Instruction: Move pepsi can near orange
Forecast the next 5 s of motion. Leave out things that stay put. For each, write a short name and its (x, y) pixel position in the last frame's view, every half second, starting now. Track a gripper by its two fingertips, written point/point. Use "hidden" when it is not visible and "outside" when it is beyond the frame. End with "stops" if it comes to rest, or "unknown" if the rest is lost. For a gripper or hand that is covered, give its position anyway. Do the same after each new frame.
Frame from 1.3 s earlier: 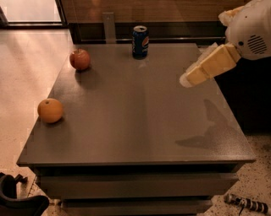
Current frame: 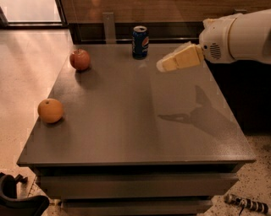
robot gripper: (159, 66)/(205, 22) (155, 54)/(197, 26) (152, 51)/(189, 31) (148, 49)/(181, 33) (143, 48)/(173, 34) (138, 47)/(165, 34) (134, 47)/(157, 35) (131, 46)/(150, 36) (132, 45)/(143, 38) (132, 44)/(138, 38) (131, 43)/(137, 38)

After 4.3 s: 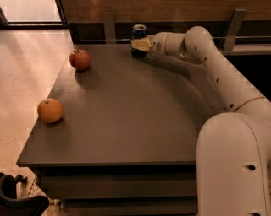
blue pepsi can: (139, 41) (138, 41) (141, 37) (145, 33) (140, 36) (131, 44) (119, 59) (106, 81) (99, 89) (97, 91) (97, 94)
robot gripper: (132, 44)/(138, 38) (131, 43)/(137, 38) (134, 40)/(140, 34) (137, 36)/(144, 31) (131, 39)/(138, 33) (121, 48)/(129, 40) (108, 64)/(116, 55) (96, 87)/(105, 76) (90, 96)/(99, 84) (87, 98)/(97, 86) (83, 103)/(103, 82)

